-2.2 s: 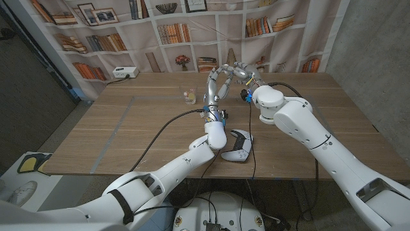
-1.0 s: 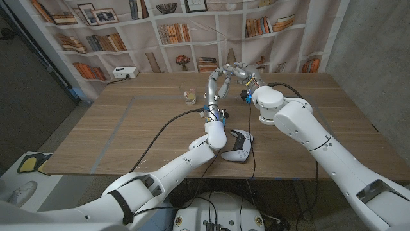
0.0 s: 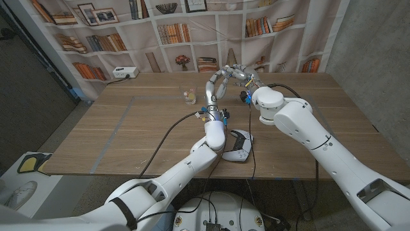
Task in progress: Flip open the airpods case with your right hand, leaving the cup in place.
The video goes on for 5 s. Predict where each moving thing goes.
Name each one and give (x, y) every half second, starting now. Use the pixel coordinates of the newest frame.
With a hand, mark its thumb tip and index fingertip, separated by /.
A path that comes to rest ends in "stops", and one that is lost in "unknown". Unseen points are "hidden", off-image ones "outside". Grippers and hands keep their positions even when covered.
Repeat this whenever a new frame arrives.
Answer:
white airpods case: (226, 69) (224, 70) (223, 70) (222, 70) (220, 69) (218, 68) (216, 69) (215, 69) (215, 71) stops
left robot hand: (227, 74)/(223, 69) (224, 75)/(221, 70) (223, 75)/(220, 71) (221, 75)/(218, 71) (219, 74)/(216, 70) (217, 73)/(214, 70) (216, 73)/(213, 71) (214, 74)/(211, 71) (215, 76)/(213, 73) (215, 77)/(215, 74) (216, 77)/(216, 74)
right robot hand: (226, 69)/(233, 65) (225, 69)/(231, 67) (224, 67)/(231, 67) (224, 65)/(232, 67) (225, 64)/(232, 67) (226, 63)/(235, 66) (228, 62)/(239, 65) (231, 60)/(243, 63) (229, 59)/(242, 59) (227, 58)/(241, 55) (224, 59)/(239, 54)

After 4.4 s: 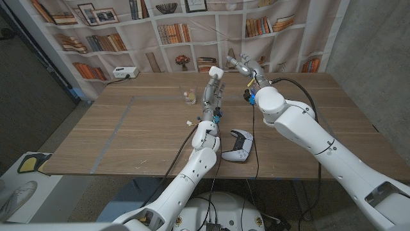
right robot hand: (227, 58)/(242, 55) (224, 58)/(239, 54) (221, 59)/(237, 54) (220, 61)/(236, 55) (217, 63)/(235, 54) (216, 65)/(233, 53) stops

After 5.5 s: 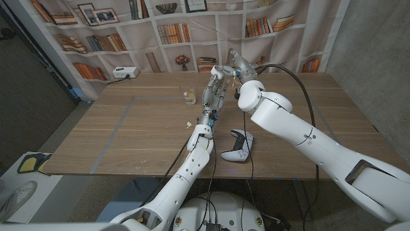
white airpods case: (217, 71) (218, 71) (218, 71) (217, 70) (216, 70) (216, 69) (216, 69) (213, 68) (209, 67) (206, 67) (202, 68)
left robot hand: (215, 76)/(218, 74) (215, 76)/(220, 73) (215, 76)/(220, 73) (214, 76)/(219, 73) (213, 75)/(218, 72) (212, 75)/(218, 72) (212, 75)/(218, 72) (209, 74)/(215, 71) (205, 73)/(211, 70) (202, 73)/(208, 70) (199, 74)/(204, 71)
right robot hand: (215, 67)/(232, 51) (220, 64)/(233, 51) (220, 64)/(233, 51) (220, 64)/(232, 51) (219, 64)/(231, 50) (218, 64)/(231, 51) (221, 62)/(231, 51) (224, 62)/(230, 52) (226, 63)/(228, 53) stops

